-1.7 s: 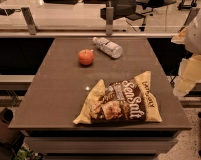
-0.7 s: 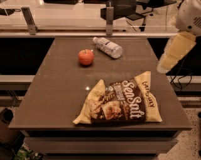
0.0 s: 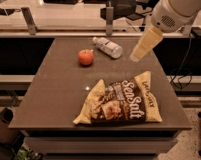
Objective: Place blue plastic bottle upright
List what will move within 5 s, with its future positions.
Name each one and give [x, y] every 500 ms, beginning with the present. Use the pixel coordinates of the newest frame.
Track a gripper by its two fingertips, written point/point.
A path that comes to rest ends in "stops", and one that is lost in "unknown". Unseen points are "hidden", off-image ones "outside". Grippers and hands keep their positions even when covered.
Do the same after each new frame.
red apple: [86, 57] [86, 57] [86, 57] [86, 57] [86, 57] [86, 57] [86, 57] [86, 57] [86, 57] [72, 51] [65, 47]
robot gripper with yellow fingers: [134, 59]/[152, 20] [124, 45]/[143, 13] [119, 39]/[140, 12] [115, 37]/[138, 13] [110, 35]/[134, 13] [103, 38]/[128, 19] [96, 42]/[122, 26] [95, 48]/[121, 33] [93, 51]/[119, 38] [91, 52]/[115, 39] [90, 53]/[114, 40]

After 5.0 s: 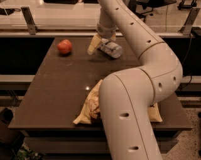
clear plastic water bottle: [109, 48] [104, 49] [102, 49] [102, 49] [103, 48] [103, 48] [104, 48] [106, 48] [113, 46] [121, 45] [127, 44]
red apple: [65, 47] [68, 44] [72, 44] stops
robot gripper with yellow fingers: [90, 53]/[114, 40] [93, 53]/[109, 43] [95, 53]/[107, 44] [95, 53]/[106, 44] [96, 52]/[107, 44] [97, 52]/[107, 44] [97, 52]/[108, 44] [99, 52]/[110, 44] [106, 50]/[117, 43] [113, 48]/[124, 42] [118, 47]/[129, 40]

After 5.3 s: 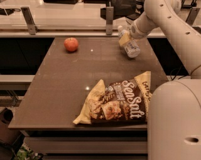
clear plastic water bottle: [129, 42] [134, 38] [138, 34] [142, 30] [143, 27] [144, 24] [145, 22] [151, 16] [153, 14] stops
robot gripper with yellow fingers: [121, 45]/[131, 39] [125, 41]/[135, 35] [130, 37]/[138, 31] [133, 33]/[141, 28] [134, 31]/[141, 26] [135, 28]/[142, 23] [137, 26]/[144, 21] [142, 20]/[148, 15] [144, 17]/[150, 13] [145, 16]/[151, 11] [144, 16]/[150, 11]

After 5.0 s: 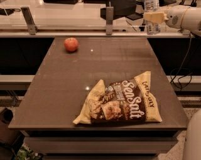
clear plastic water bottle: [152, 12] [153, 15] [151, 18] [149, 21] [146, 23] [142, 26] [139, 28] [135, 30] [133, 32] [131, 36] [130, 39]
robot gripper with yellow fingers: [144, 16]/[150, 11] [145, 19]/[150, 13] [144, 22]/[149, 16] [141, 25]/[146, 19] [138, 28]/[143, 21] [135, 31]/[140, 24] [131, 34]/[136, 26] [127, 35]/[133, 27] [125, 38]/[130, 29] [124, 41]/[129, 32] [122, 44]/[127, 36]

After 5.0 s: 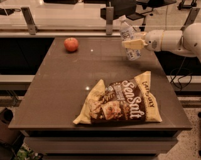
clear plastic water bottle: [130, 39] [128, 41] [124, 40] stops
robot gripper with yellow fingers: [122, 44]/[127, 36] [120, 45]/[125, 37] [117, 45]/[122, 37] stops

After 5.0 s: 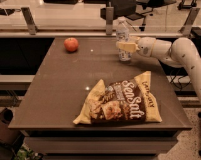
clear plastic water bottle: [124, 40] [123, 40] [122, 40] [121, 40] [120, 40] [120, 40] [120, 39] [122, 38] [121, 38] [119, 38] [117, 38]
robot gripper with yellow fingers: [117, 44]/[122, 37] [117, 45]/[122, 37] [116, 46]/[121, 38] [115, 46]/[120, 38] [114, 45]/[119, 38] [114, 45]/[119, 37] [114, 45]/[120, 37] [115, 44]/[122, 36] [114, 43]/[121, 36] [112, 43]/[119, 36] [111, 43]/[117, 36]

